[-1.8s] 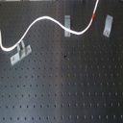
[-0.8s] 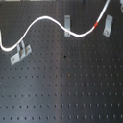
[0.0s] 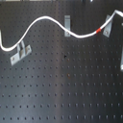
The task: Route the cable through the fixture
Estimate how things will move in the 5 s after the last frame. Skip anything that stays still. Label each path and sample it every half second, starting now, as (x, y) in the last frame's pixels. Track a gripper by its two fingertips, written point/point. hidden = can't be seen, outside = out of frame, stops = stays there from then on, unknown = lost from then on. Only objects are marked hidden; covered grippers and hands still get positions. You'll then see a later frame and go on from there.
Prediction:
white cable with red tape: (59, 28) (59, 29) (60, 29) (60, 29) (60, 30) (60, 30) (63, 28) (63, 27) (63, 27) (63, 27) (63, 26)
robot gripper: outside outside (114, 27)/(116, 25) (113, 27)/(114, 25) (106, 31)/(108, 29) (102, 32)/(104, 31) (111, 24)/(112, 22) outside outside outside (121, 12)/(121, 11)

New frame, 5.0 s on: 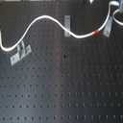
white cable with red tape: (63, 26) (62, 25) (61, 24) (60, 24) (60, 24) (62, 24) stops
robot gripper: (121, 12)/(121, 11) outside outside outside outside outside outside outside outside outside (105, 2)/(107, 2)

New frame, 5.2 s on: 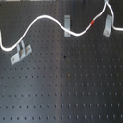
white cable with red tape: (63, 25) (63, 25) (63, 25) (63, 24) (63, 24) (62, 23) (62, 23) (62, 23) (61, 23) stops
robot gripper: (105, 2)/(107, 2) (104, 3)/(107, 3) (105, 2)/(107, 2) (107, 1)/(109, 1) outside outside outside outside outside outside (91, 2)/(93, 1)

